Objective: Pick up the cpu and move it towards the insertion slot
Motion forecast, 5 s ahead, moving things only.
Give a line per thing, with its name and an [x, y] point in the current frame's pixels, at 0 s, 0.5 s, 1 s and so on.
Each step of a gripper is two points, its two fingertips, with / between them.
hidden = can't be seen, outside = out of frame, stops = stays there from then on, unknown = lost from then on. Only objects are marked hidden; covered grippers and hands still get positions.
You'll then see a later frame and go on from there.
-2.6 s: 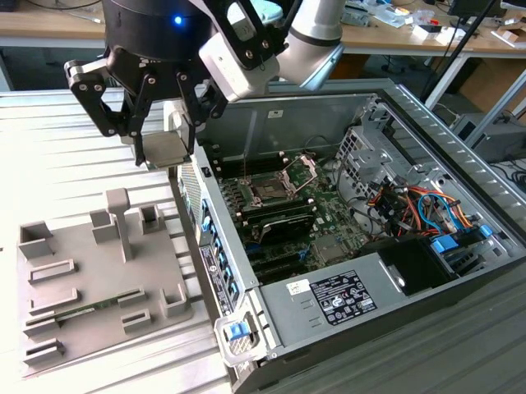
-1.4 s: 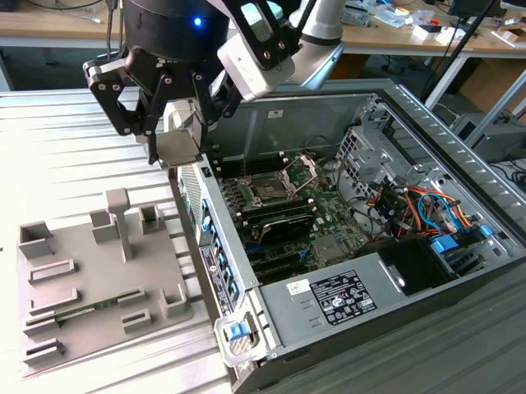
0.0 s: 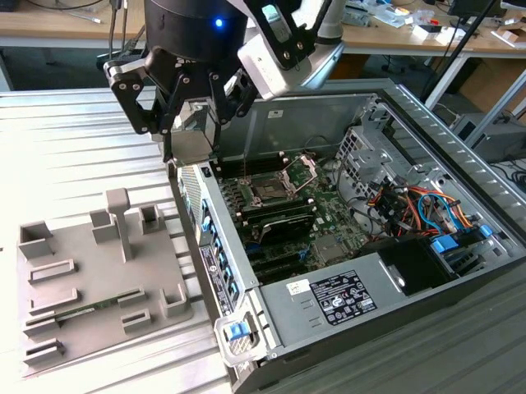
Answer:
square silver CPU: [191, 147] [195, 146] [199, 146] [202, 145] [206, 144] [210, 144] [214, 143] [219, 142] [224, 142] [229, 141] [234, 141]
gripper: [211, 160]/[174, 170] [215, 159]/[178, 170] [219, 159]/[182, 169] [222, 158]/[186, 168] [225, 158]/[189, 168] [228, 157]/[192, 167] [233, 156]/[197, 166] [235, 155]/[200, 165] [239, 154]/[204, 164] [244, 153]/[209, 163] [248, 152]/[215, 161]

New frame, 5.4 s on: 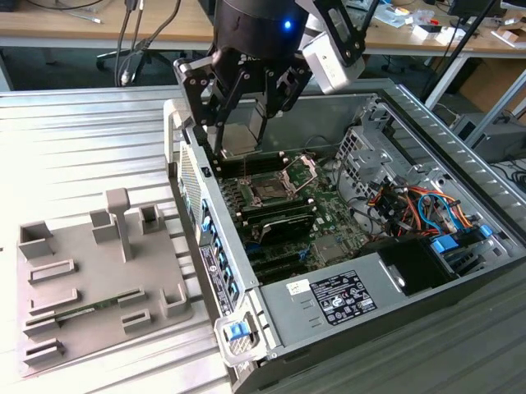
square silver CPU: [238, 140] [242, 139] [246, 139] [251, 138] [256, 138] [260, 137] [263, 136] [266, 136] [269, 136] [272, 135] [275, 135]
gripper: [252, 151]/[218, 160] [257, 150]/[224, 159] [261, 148]/[229, 157] [265, 147]/[234, 156] [269, 146]/[237, 155] [272, 145]/[241, 154] [275, 144]/[244, 153] [278, 144]/[247, 152] [280, 144]/[250, 152] [283, 143]/[253, 152] [286, 143]/[256, 151]

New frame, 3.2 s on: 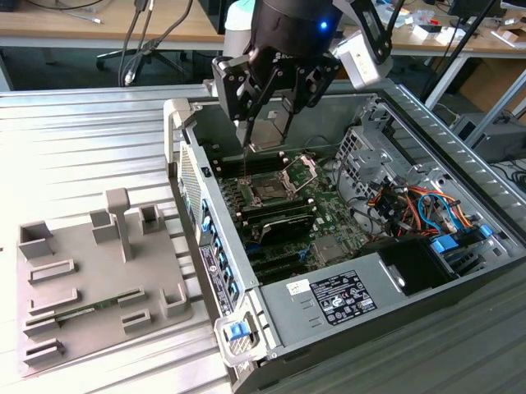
square silver CPU: [265, 136] [267, 136] [270, 135] [273, 135] [276, 135] [279, 134] [283, 134] [286, 133] [290, 133] [293, 133] [297, 132]
gripper: [276, 144]/[246, 153] [279, 144]/[248, 152] [282, 144]/[251, 152] [284, 143]/[254, 152] [287, 143]/[257, 151] [289, 142]/[259, 151] [293, 142]/[263, 150] [296, 141]/[267, 150] [299, 141]/[270, 149] [303, 141]/[274, 149] [306, 140]/[278, 148]

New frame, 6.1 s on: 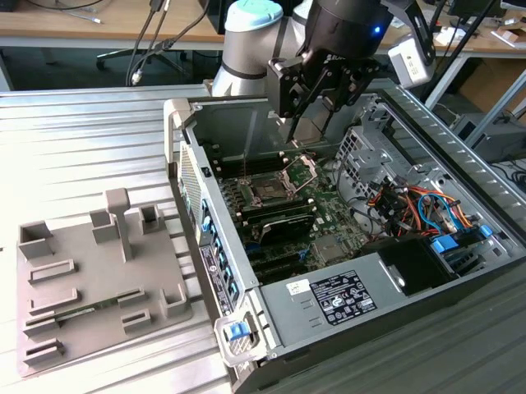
square silver CPU: [306, 131] [310, 131] [314, 131] [319, 130] [323, 130] [327, 130] [333, 129] [337, 129] [341, 128] [344, 128] [347, 128]
gripper: [314, 139]/[286, 147] [317, 138]/[290, 146] [321, 138]/[294, 146] [326, 137]/[299, 145] [329, 137]/[303, 144] [333, 136]/[307, 143] [339, 135]/[313, 143] [344, 134]/[318, 142] [347, 134]/[322, 141] [350, 133]/[325, 141] [353, 133]/[329, 140]

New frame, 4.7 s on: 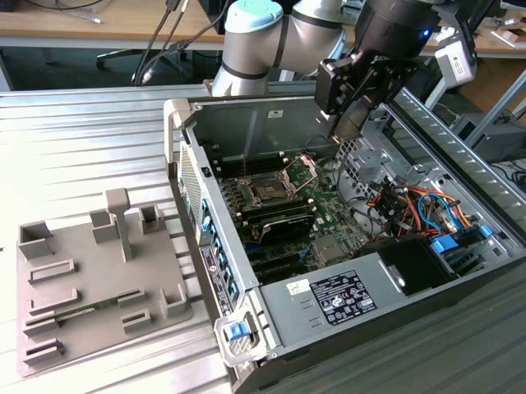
square silver CPU: [345, 128] [348, 128] [349, 128] [349, 127] [347, 126] [346, 123] [344, 121] [342, 119] [340, 116] [338, 114] [336, 110]
gripper: [351, 133]/[326, 140] [355, 133]/[330, 140] [355, 133]/[331, 140] [355, 132]/[330, 139] [354, 131]/[329, 138] [352, 128]/[327, 135] [350, 126]/[326, 132] [348, 123]/[324, 129] [346, 121]/[322, 127] [344, 118]/[320, 124] [343, 116]/[319, 122]

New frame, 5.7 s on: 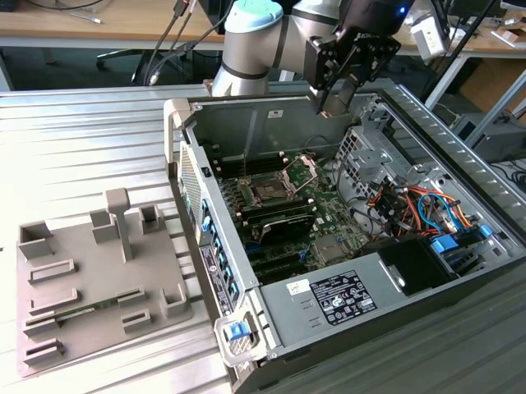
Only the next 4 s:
square silver CPU: [333, 105] [330, 101] [327, 98] [325, 95] [323, 92] [320, 89] stops
gripper: [339, 111]/[315, 117] [336, 107]/[313, 113] [334, 104]/[310, 109] [332, 101]/[309, 106] [329, 97]/[306, 103] [326, 94]/[303, 99] stops

